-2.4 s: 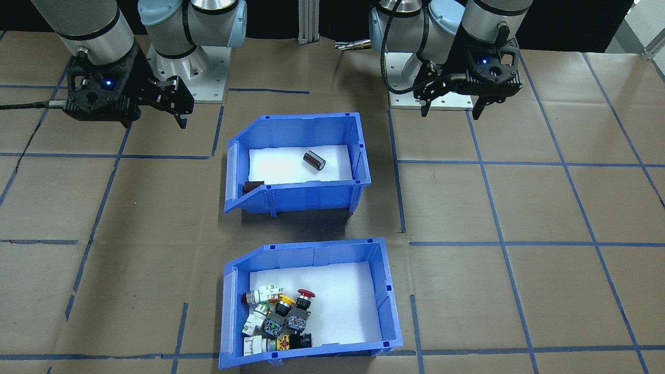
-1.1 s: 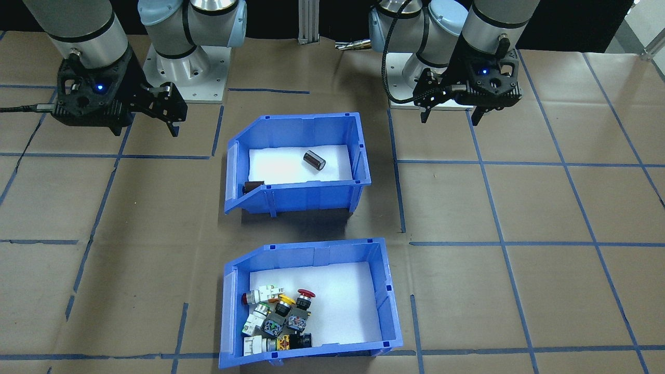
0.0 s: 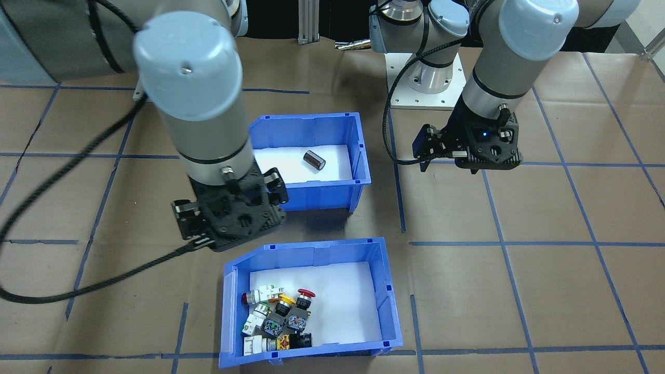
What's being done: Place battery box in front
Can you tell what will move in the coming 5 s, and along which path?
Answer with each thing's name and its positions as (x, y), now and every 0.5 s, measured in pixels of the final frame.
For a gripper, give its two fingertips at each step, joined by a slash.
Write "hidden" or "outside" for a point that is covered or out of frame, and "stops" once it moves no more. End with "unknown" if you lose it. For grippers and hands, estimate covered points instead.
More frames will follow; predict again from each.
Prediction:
blue bin with batteries: (298, 164) (298, 164) (298, 164) (298, 164) (298, 164) (298, 164) (298, 164) (298, 164) (298, 164) (302, 168) (308, 182)
blue bin with push buttons: (310, 301) (310, 301) (310, 301) (310, 301) (310, 301) (310, 301) (309, 302) (308, 304) (307, 305) (257, 313) (203, 309)
left gripper: (204, 247)/(266, 231) (245, 241)/(304, 224) (287, 234)/(342, 217) (315, 240)/(345, 219) (330, 254)/(341, 229) (333, 274)/(337, 246) (333, 281)/(334, 255) (331, 277)/(331, 260) (329, 274)/(329, 264) (278, 281)/(279, 272) (222, 276)/(224, 267)
right gripper: (423, 171)/(477, 172) (412, 165)/(464, 161) (402, 159)/(451, 150) (394, 139)/(431, 127) (377, 124)/(402, 111) (350, 119)/(365, 104) (335, 120)/(344, 107) (330, 124)/(334, 115) (324, 128)/(325, 123) (320, 135)/(321, 129) (322, 149)/(323, 144)

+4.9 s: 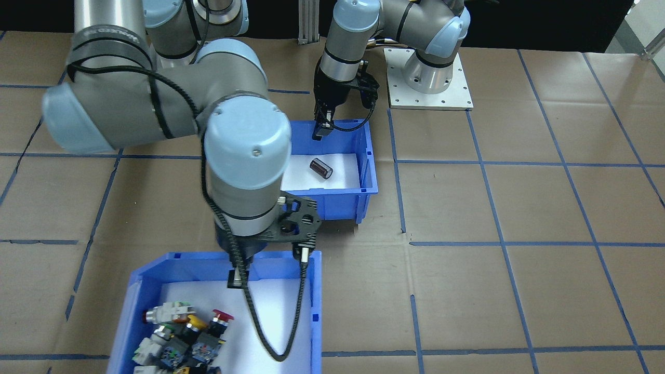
blue bin with batteries: (304, 170) (316, 213) (328, 255) (333, 286) (322, 292) (312, 298) stops
blue bin with push buttons: (217, 320) (165, 280) (113, 241) (78, 211) (82, 204) (87, 196) (111, 182) (149, 163) (186, 148) (218, 154) (250, 160)
left gripper: (237, 288)/(239, 278) (180, 244)/(182, 236) (124, 200)/(125, 193) (86, 168)/(87, 162) (92, 162)/(93, 156) (97, 156)/(98, 151) (122, 144)/(123, 139) (160, 127)/(161, 122) (197, 113)/(198, 109) (230, 120)/(231, 115) (263, 126)/(265, 121)
right gripper: (318, 139)/(319, 134) (334, 177)/(336, 172) (351, 215)/(352, 209) (361, 245)/(362, 239) (354, 256)/(355, 249) (348, 266)/(349, 259) (366, 249)/(383, 241) (401, 213)/(446, 204) (432, 180)/(500, 171) (446, 161)/(509, 154) (459, 143)/(518, 138)

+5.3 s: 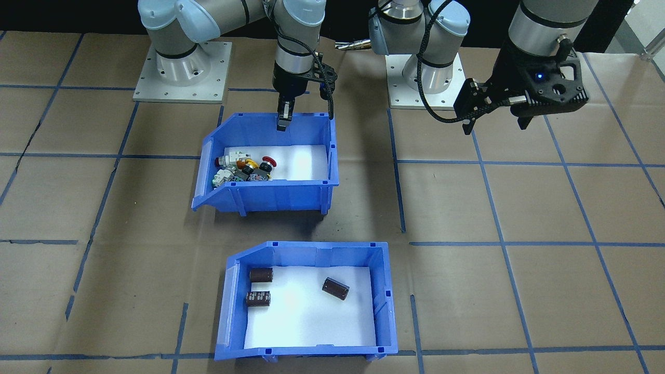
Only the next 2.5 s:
left gripper: (282, 130)/(283, 125) (274, 128)/(292, 117) (266, 126)/(301, 109) (235, 129)/(281, 113) (186, 136)/(239, 125) (136, 142)/(196, 137)
right gripper: (467, 133)/(523, 129) (458, 134)/(514, 131) (450, 135)/(505, 133) (448, 134)/(503, 133) (451, 133)/(506, 132) (454, 132)/(509, 130)

